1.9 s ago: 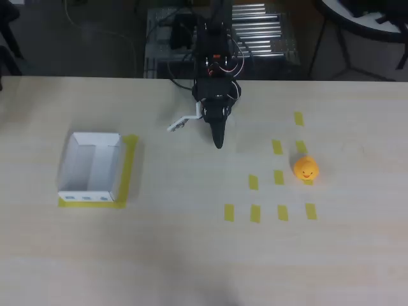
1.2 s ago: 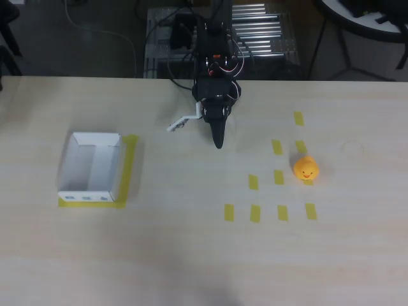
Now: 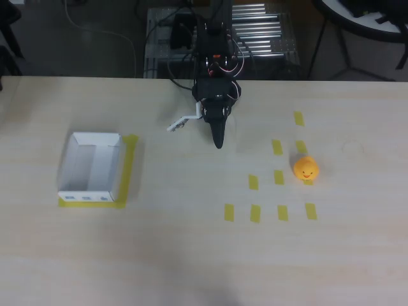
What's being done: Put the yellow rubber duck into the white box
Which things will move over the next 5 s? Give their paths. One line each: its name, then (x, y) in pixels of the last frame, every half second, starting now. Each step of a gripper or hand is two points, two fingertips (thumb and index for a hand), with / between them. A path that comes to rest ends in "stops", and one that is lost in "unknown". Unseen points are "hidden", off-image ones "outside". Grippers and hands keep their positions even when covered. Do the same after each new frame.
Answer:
human hand: outside outside outside outside outside outside outside outside (10, 143)/(22, 145) (12, 146)/(25, 147) (15, 149)/(30, 149)
gripper: (220, 149)/(220, 149) (220, 149)/(220, 149) (218, 148)/(218, 148) (220, 128)/(220, 128) (229, 115)/(229, 115) (241, 124)/(244, 126) (255, 136)/(274, 146) (273, 141)/(308, 154) (282, 160)/(317, 176) (292, 159)/(328, 173) (292, 163)/(328, 176)

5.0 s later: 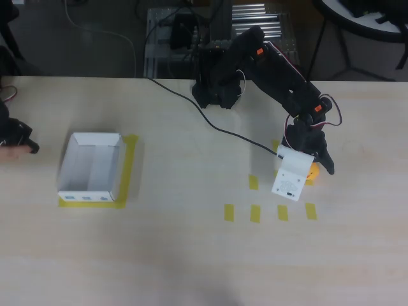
yellow rubber duck: (306, 168) (306, 168) hidden (291, 164) (211, 131) (126, 112) (85, 132) (83, 151) (87, 158) (85, 158) (84, 160)
human hand: (15, 149)/(30, 149) (13, 151)/(28, 153) (4, 149)/(18, 154) outside outside outside outside outside outside outside outside
gripper: (292, 163)/(328, 176) (290, 164)/(324, 177) (295, 169)/(306, 174) (294, 170)/(300, 173) (231, 133)/(233, 134) (118, 117)/(114, 117) (82, 140)/(78, 140) (81, 157)/(78, 159) (87, 164)/(85, 166) (87, 164)/(81, 168) (86, 164)/(76, 172)

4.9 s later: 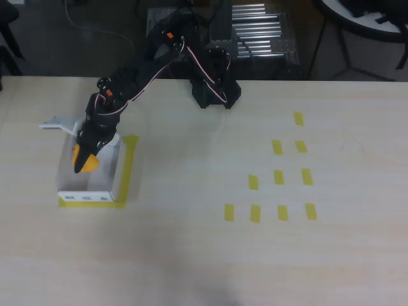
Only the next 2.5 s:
yellow rubber duck: (85, 159) (82, 167) (82, 168) stops
gripper: (87, 164)/(78, 171) (86, 164)/(74, 175) (100, 159)/(97, 160) (180, 123)/(180, 123) (211, 145)/(211, 145) (212, 147)/(212, 147)

